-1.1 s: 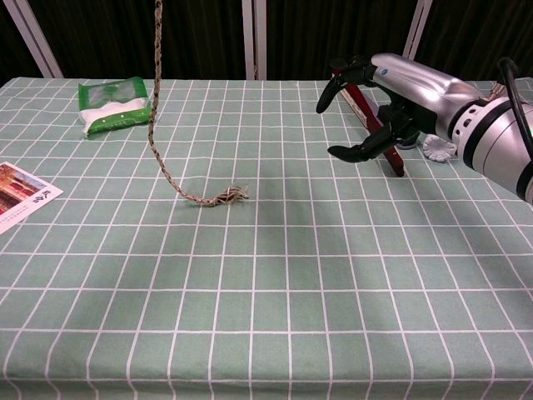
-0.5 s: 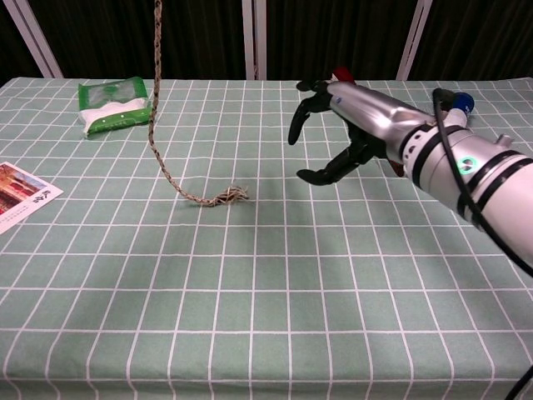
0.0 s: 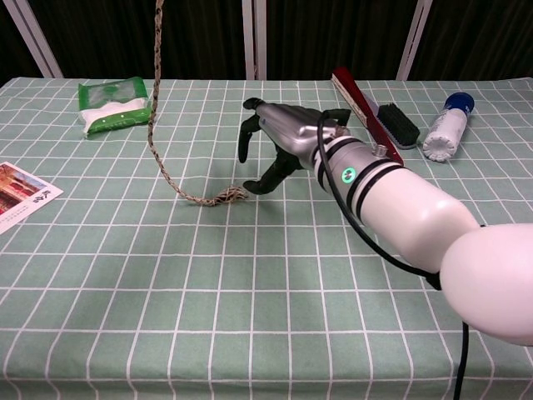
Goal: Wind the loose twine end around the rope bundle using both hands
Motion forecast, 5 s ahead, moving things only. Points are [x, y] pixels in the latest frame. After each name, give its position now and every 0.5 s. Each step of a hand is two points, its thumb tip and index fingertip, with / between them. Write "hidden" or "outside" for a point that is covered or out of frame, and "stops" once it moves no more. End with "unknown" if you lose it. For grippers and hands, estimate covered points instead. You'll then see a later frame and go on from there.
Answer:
braided rope bundle with loose end: [157, 138] [155, 132] [155, 132] [154, 129] [161, 125] [183, 110] [159, 28] [207, 32] [261, 59] [237, 45] [111, 12]
left robot hand: outside outside outside outside outside outside [117, 0]/[112, 0] [193, 39]/[185, 15] [234, 77]/[232, 31] [215, 58]/[230, 14] [142, 0]/[171, 0]
right robot hand: [244, 185]/[242, 162] [227, 198]/[228, 182] [222, 201]/[226, 189] [220, 199]/[227, 191] [233, 178]/[242, 173] [270, 134]/[281, 129] outside outside outside outside outside

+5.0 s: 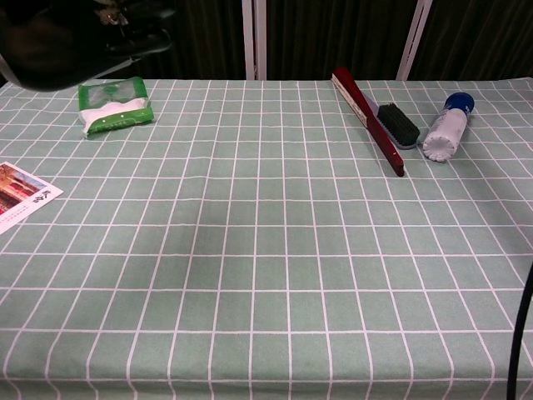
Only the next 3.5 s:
braided rope bundle with loose end: [111, 12] [387, 33] [320, 26] [207, 13] [225, 19] [222, 22] [190, 17] [153, 10]
left robot hand: [142, 0]/[171, 0] [129, 0]/[152, 0] [146, 1]/[158, 0] [175, 1]/[171, 0] [209, 28]/[205, 0] [196, 20]/[210, 0] [177, 7]/[207, 0] [165, 1]/[204, 0]

